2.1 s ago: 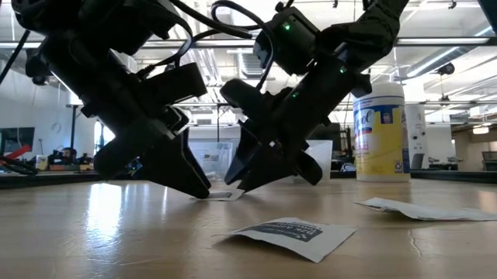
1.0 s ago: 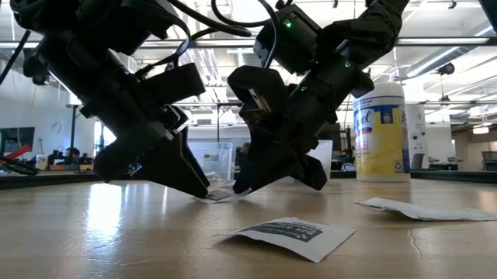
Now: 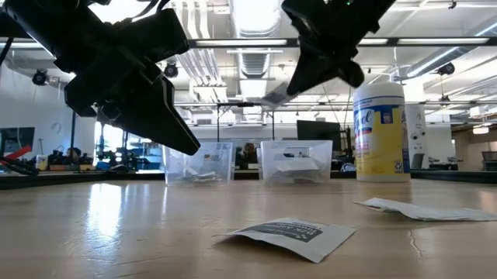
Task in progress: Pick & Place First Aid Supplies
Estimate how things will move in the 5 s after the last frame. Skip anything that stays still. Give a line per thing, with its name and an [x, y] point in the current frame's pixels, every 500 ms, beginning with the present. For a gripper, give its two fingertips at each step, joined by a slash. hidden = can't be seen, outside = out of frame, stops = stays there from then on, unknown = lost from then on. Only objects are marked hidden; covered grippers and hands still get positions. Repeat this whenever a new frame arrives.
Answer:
white wipe packet: [278, 96] [283, 105] [289, 115] [294, 124] [295, 140] [296, 156] [297, 165] stops
robot's left gripper: [194, 146]/[193, 149] [194, 145]/[194, 147] [195, 145]/[195, 146] [195, 145]/[194, 146] [195, 144]/[194, 146] [196, 143]/[196, 145] [214, 114]/[209, 107] [213, 114]/[207, 106] [223, 102]/[207, 93] [204, 115]/[176, 116] [142, 145]/[111, 151]
robot's right gripper: [290, 95]/[290, 95] [299, 72]/[299, 72] [300, 93]/[300, 93] [302, 121]/[302, 121] [311, 133]/[312, 133] [305, 126]/[311, 129] [310, 77]/[314, 84] [345, 56]/[349, 65] [369, 13]/[371, 26] outside/[394, 7] outside

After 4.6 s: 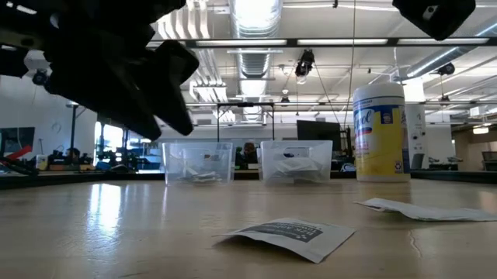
large wrapped bandage: [441, 212] [441, 212] [441, 212] [441, 212] [441, 212] [441, 212] [441, 212] [440, 207] [445, 150] [418, 71] [365, 21]
robot's left gripper: [189, 128]/[160, 131] [136, 143]/[105, 148] [129, 134]/[99, 138] [128, 135]/[98, 139] [129, 134]/[97, 139] [130, 134]/[98, 139] [130, 134]/[99, 139] [130, 134]/[99, 139] [130, 134]/[99, 139] [140, 125]/[106, 128] [193, 76]/[162, 70]
robot's right gripper: outside/[400, 6] outside [433, 41]/[417, 45] [434, 73]/[405, 78] [409, 158]/[381, 144] [386, 213]/[365, 188] [394, 226]/[377, 203] [404, 224]/[401, 221] [405, 148]/[405, 148] [375, 43]/[375, 43] outside

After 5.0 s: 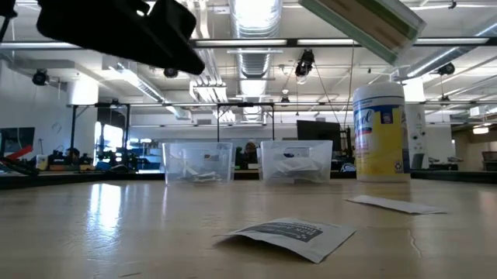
large wrapped bandage: [362, 18] [317, 8] [281, 5] [267, 6] [265, 7] [257, 15] [216, 58] [194, 75] [192, 110] [190, 144] [192, 154]
robot's left gripper: [196, 73]/[166, 65] [224, 1]/outside outside outside outside outside [195, 34]/[195, 34] [187, 56]/[187, 56] [190, 103]/[190, 103] [189, 131]/[189, 131] [188, 132]/[189, 133]
robot's right gripper: outside outside outside outside outside outside outside outside/[281, 3] stops

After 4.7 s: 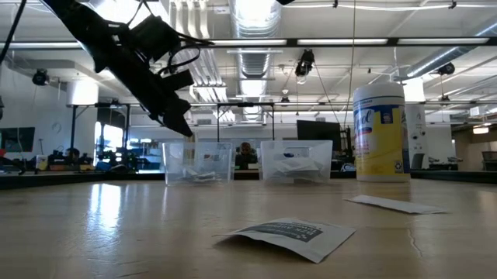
large wrapped bandage: [190, 149] [193, 159] [195, 170] stops
white packet with dark label: [295, 236] [295, 236] [295, 236] [295, 236] [295, 236] [295, 236] [295, 236] [295, 236] [295, 236] [268, 224] [231, 208]
robot's left gripper: [189, 133]/[189, 133] [188, 131]/[190, 134] [191, 106]/[195, 105] [177, 88]/[168, 82] [132, 55]/[102, 35] [136, 97]/[103, 82] [138, 89]/[105, 72] [137, 90]/[104, 73] [136, 92]/[103, 75] [134, 96]/[101, 80] [132, 122]/[102, 117]
robot's right gripper: outside/[282, 1] outside/[282, 14] outside/[294, 17] outside/[311, 23] outside [308, 36]/[301, 53] [302, 123]/[297, 131] [326, 169]/[321, 174] [318, 186]/[312, 190] [276, 219]/[273, 220] [227, 200]/[228, 201]

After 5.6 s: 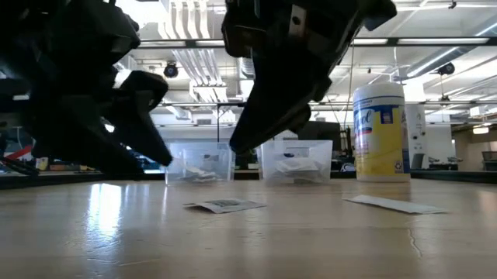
white packet with dark label: [226, 205] [226, 205] [227, 205] [229, 206] [229, 206] [230, 206] [230, 205] [230, 205] [226, 205] [217, 205] [212, 204]
robot's left gripper: [163, 160]/[139, 173] [200, 182]/[180, 203] [203, 183]/[186, 204] [205, 181]/[190, 203] [206, 179]/[190, 201] [194, 194]/[184, 206] [193, 197]/[193, 197] [170, 201]/[169, 203] [191, 191]/[175, 208] [197, 198]/[182, 215] [189, 204]/[174, 220]
robot's right gripper: [233, 146]/[234, 148] [256, 168]/[257, 169] [258, 201]/[260, 201] [247, 199]/[249, 199] [245, 198]/[247, 199] [237, 192]/[239, 193] [233, 185]/[236, 187] [248, 196]/[250, 197] [247, 199]/[250, 200] [234, 205]/[237, 206] [234, 205]/[237, 206]

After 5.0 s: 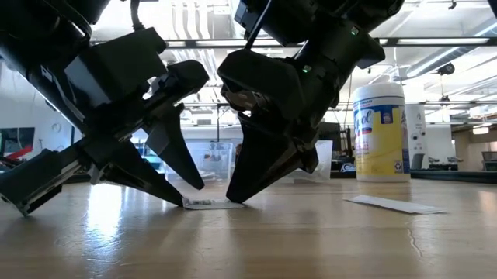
white packet with dark label: [212, 204] [211, 203] [211, 204] [208, 205] [215, 171] [233, 121] [263, 97] [281, 108] [290, 166] stops
robot's left gripper: [189, 204]/[174, 220] [172, 225]/[165, 231] [171, 226]/[167, 229] [166, 225]/[166, 226] [174, 169]/[174, 169] [214, 105]/[214, 105] [250, 87]/[250, 87] [267, 89]/[267, 89] [265, 107]/[265, 107] [245, 79]/[245, 79] [197, 57]/[191, 55]
robot's right gripper: [234, 205]/[237, 206] [233, 204]/[236, 205] [229, 202]/[232, 204] [234, 201]/[237, 202] [276, 163]/[277, 165] [304, 64]/[304, 69] [332, 33]/[331, 38] [340, 46]/[339, 51] [342, 47]/[341, 52] [349, 62]/[350, 66] [375, 114]/[377, 119]

